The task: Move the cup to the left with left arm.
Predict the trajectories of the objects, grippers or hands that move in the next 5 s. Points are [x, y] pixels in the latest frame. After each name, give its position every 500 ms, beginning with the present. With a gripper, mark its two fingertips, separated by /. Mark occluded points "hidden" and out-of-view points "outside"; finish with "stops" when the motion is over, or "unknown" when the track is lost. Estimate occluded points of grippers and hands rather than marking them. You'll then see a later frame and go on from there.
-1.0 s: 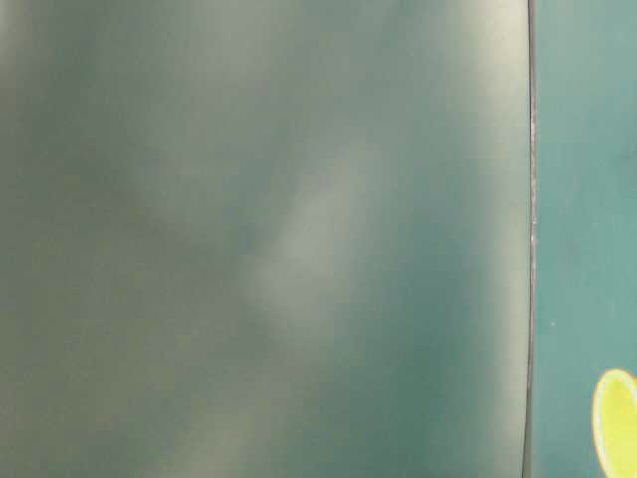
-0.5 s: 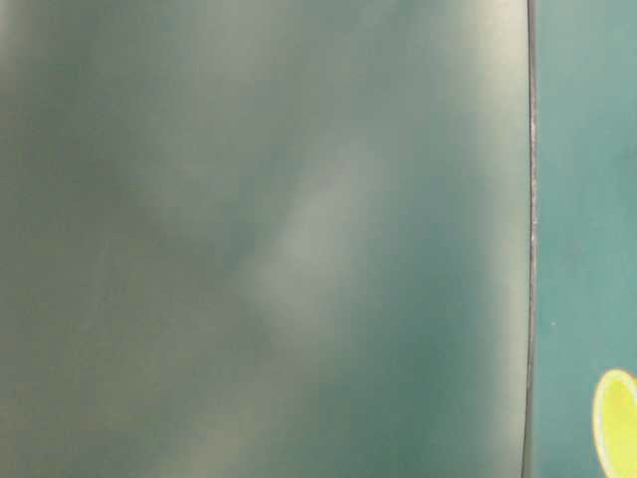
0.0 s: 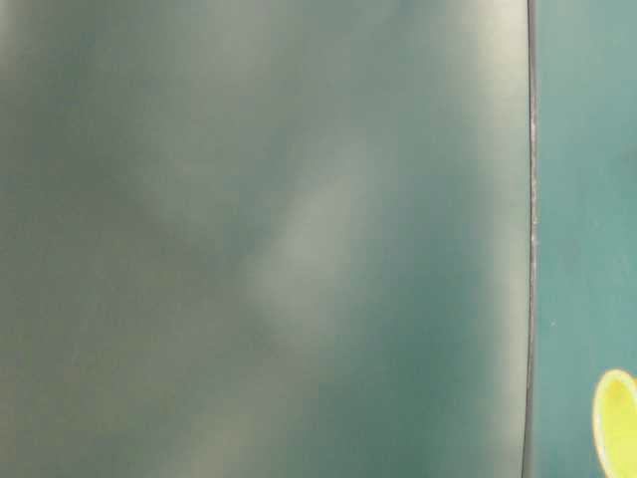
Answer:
yellow plastic cup: [623, 426] [623, 426] [623, 426] [624, 423] [626, 414] [622, 406] [604, 442] hidden hidden hidden hidden
black robot gripper: outside outside outside [623, 449]/[635, 472] [626, 415]/[635, 457] [619, 401]/[635, 446] outside outside outside outside outside

